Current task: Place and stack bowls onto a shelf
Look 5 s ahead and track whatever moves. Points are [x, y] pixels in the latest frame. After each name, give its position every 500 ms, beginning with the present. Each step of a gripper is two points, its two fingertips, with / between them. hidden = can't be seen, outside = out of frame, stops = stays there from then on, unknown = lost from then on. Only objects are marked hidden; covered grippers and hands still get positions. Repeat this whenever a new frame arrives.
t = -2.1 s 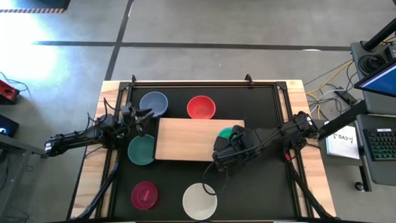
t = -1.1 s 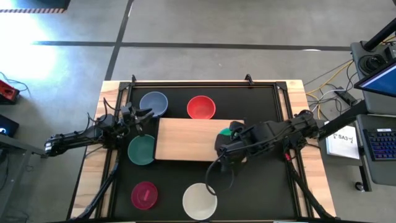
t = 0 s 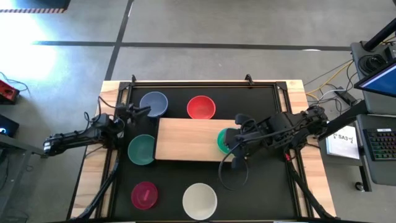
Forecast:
magenta bowl: [144, 195] [144, 195] [144, 195] [144, 195] [144, 195] [144, 195] [144, 195] [144, 195] [144, 194] [143, 192] [149, 205]
left gripper: [150, 107]/[151, 110] [161, 115]/[162, 118] [167, 112]/[167, 116] [159, 114]/[158, 119] [152, 133]/[148, 138] [144, 167]/[137, 173] [143, 188]/[134, 193] [145, 198]/[135, 203] [143, 199]/[135, 204] [140, 199]/[135, 202] [144, 211]/[140, 214]

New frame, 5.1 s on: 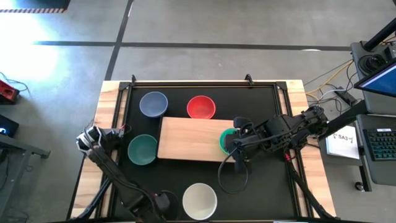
magenta bowl: [150, 209] [178, 206] [195, 197] [201, 201] [211, 198] [215, 196] [218, 195] [223, 188] [224, 177] [226, 162] [230, 150]
left gripper: [145, 214]/[142, 217] [170, 213]/[167, 216] [185, 202]/[183, 205] [190, 203]/[187, 206] [200, 198]/[198, 201] [204, 195]/[202, 198] [208, 193]/[205, 200] [211, 184]/[206, 194] [212, 174]/[207, 185] [212, 163]/[208, 174] [211, 149]/[209, 161]
right gripper: [232, 147]/[239, 154] [232, 157]/[238, 165] [230, 173]/[236, 184] [226, 185]/[231, 197] [223, 189]/[228, 202] [226, 195]/[228, 201] [229, 195]/[231, 199] [231, 192]/[234, 195] [231, 182]/[233, 185] [232, 168]/[234, 171] [234, 156]/[237, 159]

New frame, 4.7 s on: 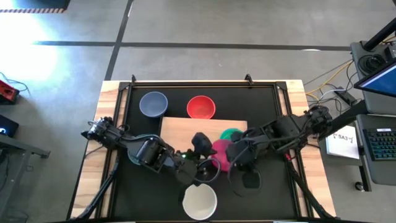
magenta bowl: [227, 155] [231, 146] [233, 140] [235, 135] [236, 131] [235, 135] [234, 139] stops
left gripper: [212, 157]/[209, 169] [211, 144]/[209, 155] [198, 140]/[196, 152] [186, 137]/[183, 148] [175, 133]/[172, 145] [173, 131]/[169, 143] [170, 129]/[167, 141] [168, 125]/[164, 136] [165, 109]/[157, 115] [156, 99]/[147, 100] [156, 106]/[146, 107]
right gripper: [232, 162]/[235, 164] [235, 153]/[238, 155] [235, 148]/[238, 151] [235, 144]/[238, 146] [235, 141]/[238, 143] [234, 144]/[237, 146] [233, 147]/[237, 150] [232, 147]/[239, 151] [231, 143]/[241, 145] [231, 138]/[243, 141] [232, 138]/[243, 140]

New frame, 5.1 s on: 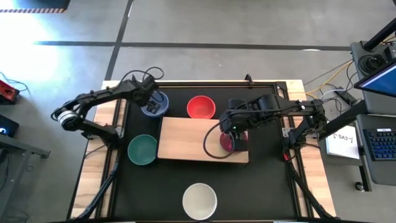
blue bowl: [155, 104] [158, 106] [160, 107] [159, 107] [165, 102] [170, 94] [176, 114] [183, 132] [185, 133] [185, 135] [186, 136]
left gripper: [156, 108]/[145, 108] [155, 108]/[147, 108] [153, 107]/[148, 107] [153, 107]/[150, 107] [158, 100]/[155, 101] [163, 90]/[160, 92] [168, 109]/[165, 111] [175, 125]/[172, 127] [177, 126]/[174, 128] stops
right gripper: [232, 138]/[243, 140] [232, 137]/[243, 139] [233, 136]/[244, 138] [233, 135]/[244, 138] [233, 134]/[244, 136] [233, 134]/[244, 136] [232, 132]/[244, 134] [232, 130]/[243, 131] stops

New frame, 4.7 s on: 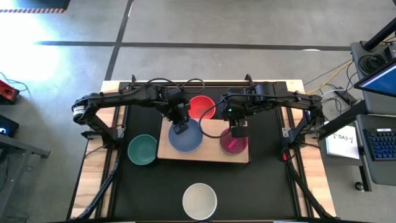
left gripper: [177, 127]/[174, 129] [178, 128]/[172, 131] [178, 129]/[170, 133] [175, 128]/[167, 132] [169, 125]/[162, 129] [163, 121]/[156, 125] [157, 117]/[150, 121] [151, 105]/[144, 111] [149, 87]/[142, 98] [149, 84]/[142, 95] [150, 84]/[143, 95]
right gripper: [232, 128]/[244, 129] [232, 128]/[244, 129] [232, 127]/[244, 128] [229, 118]/[240, 120] [219, 97]/[229, 100] [214, 93]/[224, 97] [210, 90]/[219, 94] [206, 88]/[215, 92] [205, 95]/[214, 99] [205, 100]/[213, 104] [207, 102]/[211, 105]

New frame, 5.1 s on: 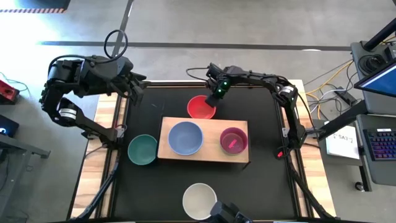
red bowl: [201, 108] [203, 105] [201, 81] [196, 91] [195, 115] [192, 128] [187, 131] stops
left gripper: [150, 84]/[143, 95] [150, 83]/[143, 94] [148, 81]/[141, 92] [147, 79]/[140, 91] [143, 82]/[137, 94] [140, 87]/[134, 99] [137, 92]/[131, 104] [137, 95]/[131, 107] [140, 101]/[134, 112] [147, 126]/[138, 133] [145, 142]/[136, 145]
right gripper: [207, 103]/[210, 105] [207, 100]/[210, 102] [206, 76]/[209, 78] [197, 82]/[199, 84] [191, 102]/[194, 103] [191, 114]/[194, 115] [191, 119]/[194, 120] [192, 120]/[197, 120] [192, 121]/[202, 120] [198, 116]/[209, 118] [199, 116]/[209, 118]

